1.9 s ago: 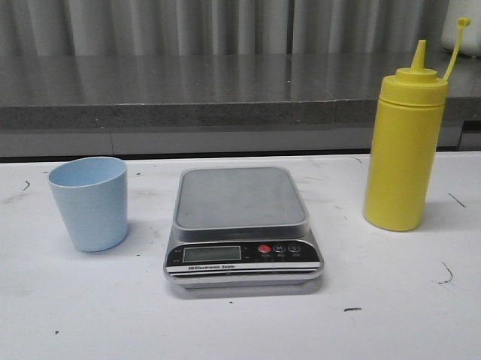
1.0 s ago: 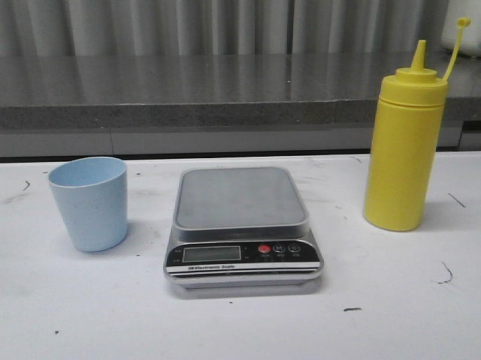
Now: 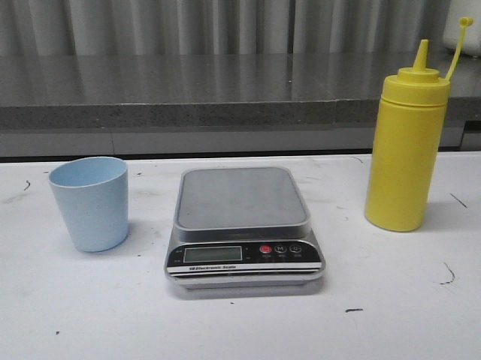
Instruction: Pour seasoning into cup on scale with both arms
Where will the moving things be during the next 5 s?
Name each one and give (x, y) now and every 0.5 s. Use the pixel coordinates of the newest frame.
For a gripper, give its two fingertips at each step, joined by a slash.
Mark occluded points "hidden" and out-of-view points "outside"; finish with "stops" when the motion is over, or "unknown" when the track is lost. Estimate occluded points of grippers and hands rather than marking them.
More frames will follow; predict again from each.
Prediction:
light blue cup: (89, 204) (89, 204) (89, 204) (89, 204) (89, 204) (92, 202) (121, 159) (189, 143) (230, 161) stops
robot's left gripper: outside outside outside outside (106, 149)/(149, 166) (125, 209)/(141, 217) (137, 165)/(139, 166) (245, 143)/(247, 144) (248, 157)/(269, 164) (245, 92)/(265, 96) (120, 64)/(120, 64)

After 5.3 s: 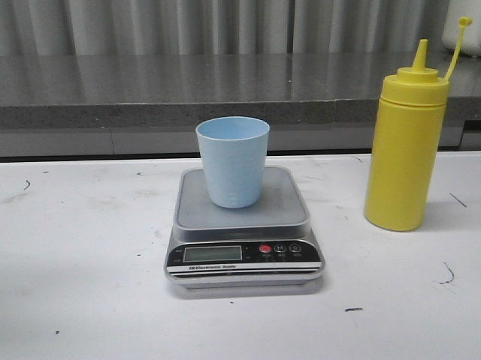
yellow squeeze bottle: (404, 146) (404, 146) (404, 146) (404, 146) (404, 146) (404, 146) (401, 144) (393, 139) (367, 77) (334, 36) (322, 33)
robot's right gripper: outside outside outside outside (420, 197)/(479, 196) (382, 164)/(434, 170) (354, 145)/(401, 150) (347, 162)/(389, 166) (334, 80)/(373, 65) (325, 66)/(331, 20) (314, 51)/(305, 5)

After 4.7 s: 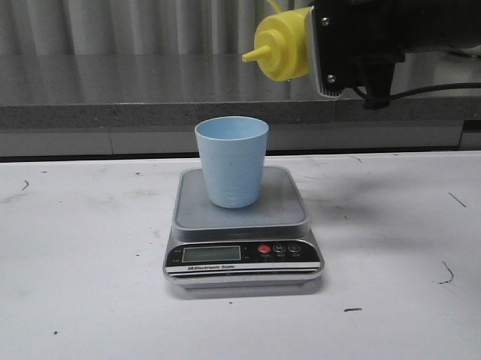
yellow squeeze bottle: (323, 36) (323, 31) (377, 32) (411, 51) (395, 70) (394, 100) (390, 132) (392, 143) (400, 150) (413, 153) (413, 153)
robot's right gripper: (316, 62)/(312, 16) (317, 55)/(308, 10) (358, 61)/(383, 23) (374, 79)/(419, 79) (348, 100)/(389, 99) (346, 127)/(390, 129) (342, 156)/(384, 158) (348, 165)/(390, 166) (353, 165)/(405, 166) (372, 198)/(428, 195) (400, 248)/(460, 241)

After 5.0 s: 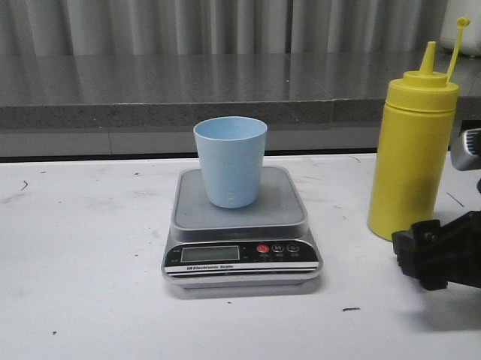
robot's right gripper: (400, 247)/(459, 241) (438, 251)/(448, 250) (467, 175)/(467, 175) outside outside outside stops

